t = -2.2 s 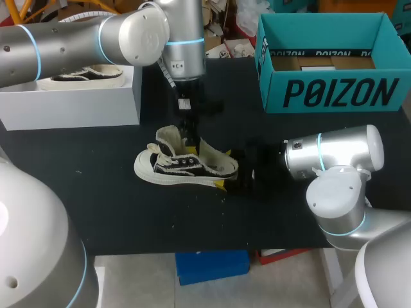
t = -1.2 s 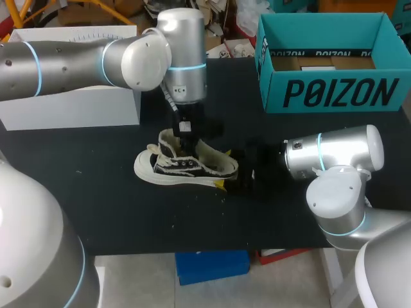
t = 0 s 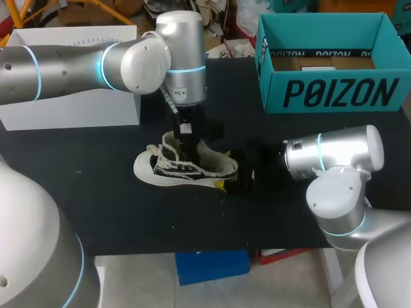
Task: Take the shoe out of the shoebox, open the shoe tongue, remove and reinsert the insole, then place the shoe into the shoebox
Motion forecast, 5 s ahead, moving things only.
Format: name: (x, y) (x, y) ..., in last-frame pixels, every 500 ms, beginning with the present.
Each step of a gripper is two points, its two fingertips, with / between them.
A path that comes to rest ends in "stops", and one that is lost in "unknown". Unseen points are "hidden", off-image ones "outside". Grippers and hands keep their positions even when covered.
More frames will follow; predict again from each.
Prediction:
robot's left gripper: (196, 176)/(194, 180) (196, 173)/(194, 181) (192, 173)/(191, 179) (189, 170)/(189, 177) (189, 163)/(189, 167) (189, 165)/(189, 166) (191, 167)/(191, 167) (195, 168)/(195, 168) (197, 162)/(197, 162) (197, 157)/(197, 157) (203, 159)/(203, 163)

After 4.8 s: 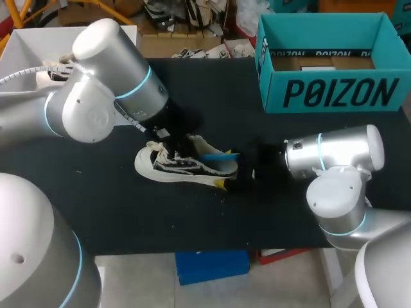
blue and white insole: (196, 159) (198, 161) (198, 161) (198, 161) (198, 160) (201, 148) (206, 124) (200, 114) (202, 110) (213, 85) (220, 74)
robot's left gripper: (196, 159)/(196, 159) (209, 152)/(207, 163) (216, 153)/(214, 164) (226, 154)/(224, 164) (226, 159)/(226, 162) (219, 145)/(218, 148) (223, 107)/(223, 109) (212, 92)/(211, 94) (213, 83)/(213, 85) (215, 45)/(214, 45) (214, 31)/(213, 31)

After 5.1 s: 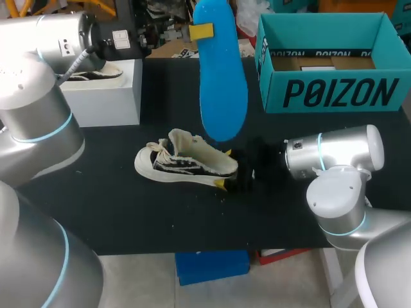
blue and white insole: (222, 72) (220, 69) (218, 66) stops
robot's left gripper: (213, 28)/(212, 28) (210, 20)/(209, 20) stops
robot's right gripper: (214, 183)/(219, 162) (214, 183)/(219, 162) (215, 186)/(220, 161) (225, 178)/(228, 152) (225, 175)/(227, 148) (220, 172)/(222, 146) (216, 172)/(217, 146) (214, 173)/(214, 147) (211, 172)/(213, 146) (212, 171)/(213, 145) (217, 173)/(221, 147)

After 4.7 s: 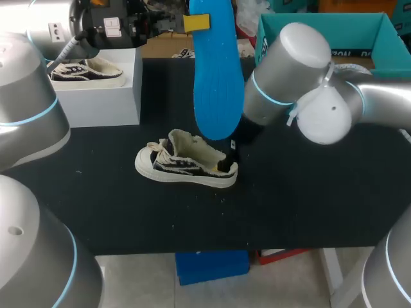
robot's right gripper: (215, 171)/(217, 145) (218, 176)/(223, 151) (219, 181)/(227, 156) (220, 183)/(225, 159) (221, 184)/(227, 160) (229, 168)/(233, 142) (217, 161)/(217, 136) (204, 158)/(205, 139) (199, 163)/(200, 146) (198, 157)/(199, 156) (198, 157)/(198, 156)

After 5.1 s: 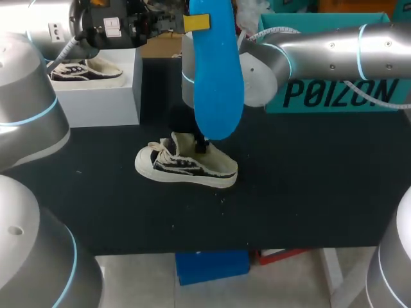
black and white canvas sneaker: (186, 162) (206, 139) (214, 125) (213, 124) (213, 134) (213, 144) (213, 150) stops
robot's right gripper: (198, 157)/(198, 156) (217, 132)/(217, 132) (228, 117)/(228, 116) (227, 123)/(227, 122) (226, 137)/(227, 137) (226, 149)/(226, 149) (220, 156)/(228, 156) (209, 126)/(239, 133) (216, 113)/(247, 122) (219, 107)/(246, 121) (223, 99)/(246, 118)

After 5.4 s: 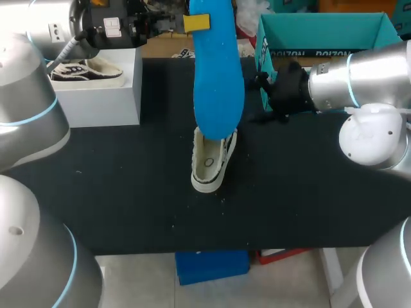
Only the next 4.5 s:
blue and white insole: (217, 65) (217, 65) (217, 65) (214, 78) (212, 74) (192, 108) (184, 131) (183, 147) (191, 151) (202, 144)
robot's left gripper: (210, 20)/(208, 20) (210, 20)/(208, 20) (210, 20)/(208, 20) (210, 51)/(209, 53) (208, 58)/(208, 62) (190, 110)/(190, 114) (175, 156)/(174, 159) (177, 160)/(177, 163) (187, 178)/(187, 180) (195, 171)/(195, 173)
robot's right gripper: (226, 94)/(244, 117) (232, 96)/(244, 118) (236, 95)/(244, 115) (241, 95)/(245, 114) stops

